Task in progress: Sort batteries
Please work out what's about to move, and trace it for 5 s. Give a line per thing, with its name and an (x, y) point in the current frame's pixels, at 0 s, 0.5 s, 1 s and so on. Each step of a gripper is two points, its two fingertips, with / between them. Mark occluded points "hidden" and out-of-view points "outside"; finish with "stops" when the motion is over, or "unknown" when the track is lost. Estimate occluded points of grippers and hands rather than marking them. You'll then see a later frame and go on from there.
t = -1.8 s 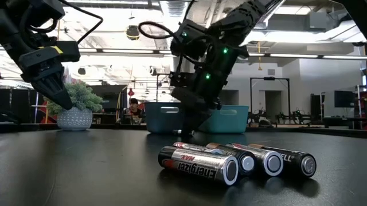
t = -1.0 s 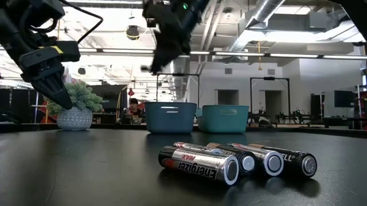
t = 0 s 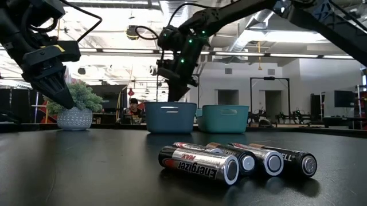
blue plastic bin: (171, 117) (171, 117) (171, 117) (171, 117) (170, 117) (163, 115) (152, 111) (146, 110) (144, 114) stops
robot's right gripper: (169, 104)/(170, 104) (168, 102)/(172, 103) (171, 88)/(175, 91) (163, 98)/(164, 99) (170, 113)/(171, 112) (161, 108)/(161, 108) (145, 100)/(145, 100) (138, 95)/(139, 96) (141, 94)/(144, 96) (176, 58)/(178, 60) (210, 80)/(212, 82)

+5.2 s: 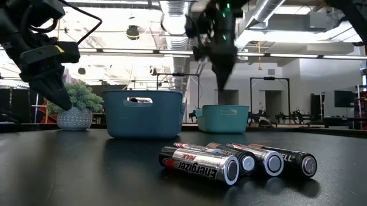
teal plastic bin: (224, 118) (224, 118) (224, 118) (227, 118) (233, 116) (235, 115) (236, 116) (238, 116) stops
robot's left gripper: (70, 107)/(71, 105) (70, 107)/(72, 104) (73, 106)/(76, 103) (72, 106)/(75, 103) (63, 110)/(64, 106) stops
robot's right gripper: (221, 91)/(220, 92) (233, 115)/(232, 116) (233, 120)/(230, 120) (229, 119)/(229, 119) (247, 118)/(247, 118) (240, 117)/(240, 117) (246, 118)/(246, 118) (246, 118)/(245, 118) (249, 118)/(248, 118) (243, 109)/(239, 110) (256, 78)/(253, 83)

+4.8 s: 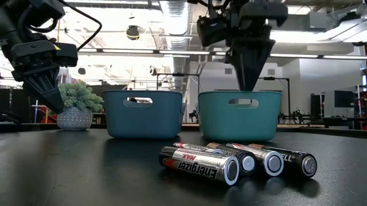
silver Energizer battery: (199, 165) (199, 165) (199, 165) (199, 165) (199, 165) (199, 165) (199, 165) (199, 165) (199, 165) (214, 168) (214, 169)
silver Energizer battery: (200, 155) (200, 155) (200, 155) (200, 155) (200, 155) (200, 155) (200, 155) (200, 155) (200, 155) (202, 155) (210, 156)
black and copper Duracell battery: (232, 158) (232, 158) (232, 158) (232, 158) (232, 158) (232, 158) (232, 158) (232, 158) (232, 158) (233, 158) (240, 157)
silver Energizer battery: (255, 158) (255, 158) (255, 158) (255, 158) (255, 158) (255, 158) (255, 158) (255, 158) (255, 158) (256, 158) (263, 158)
robot's left gripper: (62, 110)/(62, 106) (62, 110)/(62, 106) (55, 91)/(46, 82) (63, 58)/(52, 45) (86, 41)/(75, 28) outside outside (181, 49)/(175, 33) (177, 108)/(167, 110) (161, 154)/(145, 169) (189, 160)/(180, 174)
robot's right gripper: (252, 92)/(246, 95) (258, 42)/(259, 49) (335, 5)/(343, 10) outside outside outside outside outside outside outside outside

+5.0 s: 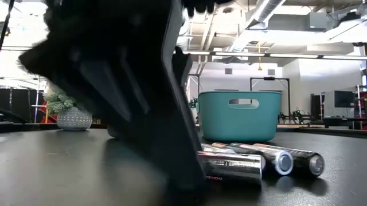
silver Energizer battery: (214, 169) (224, 170) (228, 172) (230, 175) (223, 146) (215, 118) (208, 90) (185, 36) (150, 62) hidden hidden
silver Energizer battery: (210, 156) (213, 157) (214, 157) (213, 157) (215, 157) (218, 157) (220, 156) (238, 152) (253, 150) (266, 147) (278, 145)
black and copper Duracell battery: (240, 157) (266, 155) (288, 154) (308, 153) (326, 152) (345, 150) (364, 148) (364, 148) (360, 148) (357, 149) (357, 149)
silver Energizer battery: (263, 158) (291, 156) (316, 154) (339, 152) hidden hidden hidden hidden hidden hidden hidden
black and copper Duracell battery: (289, 159) (328, 156) (349, 152) (366, 148) hidden hidden hidden hidden hidden hidden hidden
robot's left gripper: (189, 160)/(180, 174) (191, 202)/outside outside outside outside (185, 202)/outside (189, 106)/(187, 106) (177, 39)/(177, 38) (147, 88)/(149, 86) (144, 115)/(146, 114) (145, 115)/(148, 113)

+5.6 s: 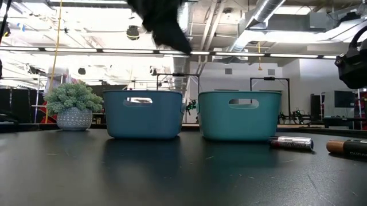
silver Energizer battery: (291, 143) (299, 142) (307, 140) (313, 139) (319, 138) (323, 138) (321, 137) (326, 129) (334, 110) (305, 61) (226, 27)
robot's left gripper: (189, 58)/(189, 54) (203, 34)/(208, 25) (183, 60)/(190, 52) (165, 62)/(171, 56) (164, 63)/(170, 57) (164, 63)/(170, 57) (163, 62)/(169, 56) (159, 60)/(165, 53) (155, 60)/(160, 53) (127, 56)/(128, 43) (121, 34)/(118, 25)
robot's right gripper: outside outside outside outside (333, 106)/(338, 110) (324, 131)/(327, 129) (331, 155)/(333, 152) (327, 144)/(328, 143) (352, 115)/(353, 116) (319, 54)/(319, 56) (229, 24)/(229, 26)

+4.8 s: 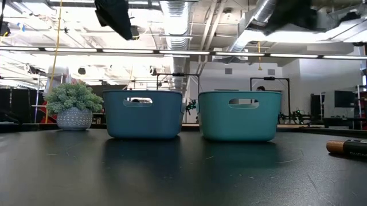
silver Energizer battery: (264, 29) (169, 24) hidden hidden hidden hidden hidden hidden hidden hidden hidden
robot's left gripper: (132, 40)/(130, 31) (108, 29)/(104, 17) (95, 27)/(90, 13) (95, 28)/(91, 14) (95, 28)/(91, 15) (104, 28)/(102, 16) (163, 27)/(164, 14) (261, 31)/(272, 18) (341, 66)/(366, 59) (322, 121)/(335, 126) (345, 136)/(358, 141)
robot's right gripper: (266, 29)/(267, 30) (171, 28)/(172, 29) (157, 105)/(158, 106) (157, 116)/(161, 117) (164, 95)/(171, 98) (219, 31)/(222, 35) (346, 53)/(349, 59) outside outside outside outside

